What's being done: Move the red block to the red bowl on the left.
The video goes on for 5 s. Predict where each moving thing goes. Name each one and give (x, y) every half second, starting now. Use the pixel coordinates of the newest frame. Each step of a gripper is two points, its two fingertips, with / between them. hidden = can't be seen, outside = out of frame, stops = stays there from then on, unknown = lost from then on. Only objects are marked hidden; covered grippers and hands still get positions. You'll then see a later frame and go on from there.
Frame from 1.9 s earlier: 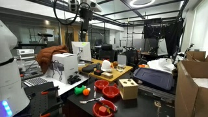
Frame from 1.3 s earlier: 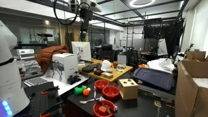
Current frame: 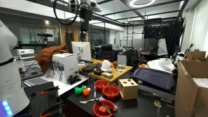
gripper: (84, 38)/(82, 38) (86, 40)/(84, 40) (93, 48)/(90, 47) (98, 60)/(92, 57) (103, 74)/(96, 69) (110, 89)/(103, 84) (110, 94)/(101, 90) (105, 94)/(96, 90) (104, 102)/(95, 96) (110, 105)/(100, 100) (109, 111)/(100, 104)

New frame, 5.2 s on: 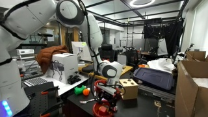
gripper: (109, 111)/(100, 105) (106, 111)/(97, 104) (105, 111)/(96, 104) (107, 111)/(97, 105) (108, 110)/(99, 104) (108, 110)/(99, 103) (108, 111)/(99, 104) (107, 111)/(98, 105) (107, 114)/(98, 107) (106, 113)/(100, 109) (107, 112)/(102, 108)

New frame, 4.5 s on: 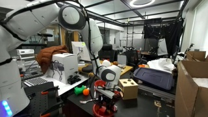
red block: (103, 110) (104, 106) (106, 103) (109, 92) (108, 84) (105, 79) (104, 76) (103, 75) (103, 76) (101, 78) (98, 80)
gripper: (106, 113)/(100, 109) (107, 112)/(102, 109) (108, 107)/(103, 104) (111, 97)/(106, 94) (110, 86)/(105, 84) (107, 80)/(102, 78) (106, 76)/(101, 75) (107, 73)/(103, 72) (106, 74)/(102, 74) (103, 78)/(99, 77) (99, 81)/(95, 80)

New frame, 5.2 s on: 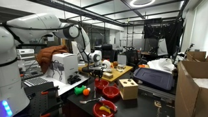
red block: (97, 81) (99, 81) (101, 82) (102, 83) stops
gripper: (99, 81)/(95, 80) (101, 79)/(97, 79) (106, 79)/(102, 80) (107, 82)/(103, 82) (106, 81)/(103, 81) (107, 82)/(101, 81) (108, 81)/(102, 80) (112, 79)/(106, 77) (114, 76)/(108, 73) (111, 72)/(106, 67) (107, 65)/(102, 62)

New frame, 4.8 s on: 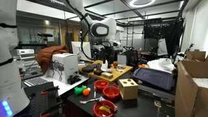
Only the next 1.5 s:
gripper: (109, 68)/(105, 64) (103, 61)/(97, 58) (99, 51)/(93, 50) (99, 47)/(92, 46)

